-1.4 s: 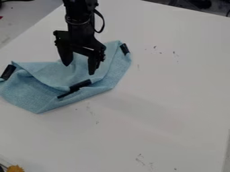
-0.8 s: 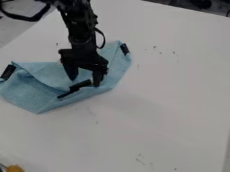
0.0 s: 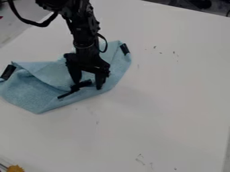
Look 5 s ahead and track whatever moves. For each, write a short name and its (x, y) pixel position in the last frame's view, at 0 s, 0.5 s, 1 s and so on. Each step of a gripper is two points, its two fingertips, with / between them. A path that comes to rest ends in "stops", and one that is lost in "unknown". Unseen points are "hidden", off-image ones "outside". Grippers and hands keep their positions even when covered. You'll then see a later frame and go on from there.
blue cloth with black tape: (65, 78) (65, 78) (65, 78) (63, 78) (60, 78) (59, 78) (59, 79) (70, 81) (70, 71) (70, 68) (70, 66)
black robot gripper: (77, 83)/(98, 89) (82, 85)/(93, 88) (86, 86)/(90, 87) (85, 87)/(91, 88) (83, 88)/(94, 90) (82, 88)/(89, 89) (81, 89)/(85, 90) (81, 64)/(85, 65) (77, 50)/(80, 50) (74, 45)/(80, 47) (69, 35)/(82, 40)

